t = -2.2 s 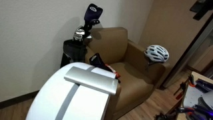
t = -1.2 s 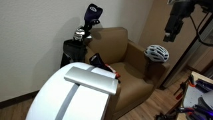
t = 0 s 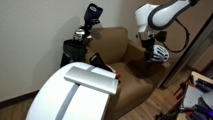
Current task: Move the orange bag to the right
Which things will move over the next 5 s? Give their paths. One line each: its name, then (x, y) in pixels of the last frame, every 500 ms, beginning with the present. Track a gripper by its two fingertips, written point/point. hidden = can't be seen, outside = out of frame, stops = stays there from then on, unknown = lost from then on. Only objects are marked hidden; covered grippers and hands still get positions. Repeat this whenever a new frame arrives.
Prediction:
gripper: (153, 58)/(150, 64) (148, 62)/(146, 68) (135, 65)/(135, 71) (129, 71)/(131, 77) (125, 69)/(128, 75) (116, 72)/(121, 77) (113, 74)/(118, 79) (114, 75)/(117, 79) (116, 78)/(117, 79) (120, 77)/(121, 77) (125, 76)/(126, 77)

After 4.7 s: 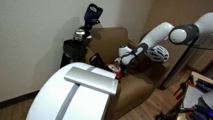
orange bag: (114, 71) (114, 71) (113, 71) (113, 72) (112, 72) (112, 72) (112, 72) (113, 72) (114, 71) (118, 68) (128, 70)
gripper: (124, 76)/(124, 76) (124, 76)/(125, 78) (115, 74)/(119, 78) (110, 69)/(114, 75) (110, 71)/(114, 77) (110, 72)/(114, 78) (112, 72)/(115, 77) (115, 74)/(116, 77) (118, 74)/(118, 74) (126, 74)/(126, 74) (136, 75)/(136, 76)

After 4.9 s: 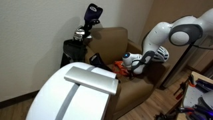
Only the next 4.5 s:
orange bag: (125, 69) (135, 75) (135, 76) (134, 76) (132, 77) stops
gripper: (132, 75)/(133, 75) (145, 78)/(145, 79) (147, 80)/(148, 83) (141, 79)/(144, 84) (138, 80)/(143, 85) (137, 83)/(143, 86) (131, 81)/(137, 85) (125, 77)/(131, 81) (129, 72)/(134, 77) (131, 69)/(136, 74)

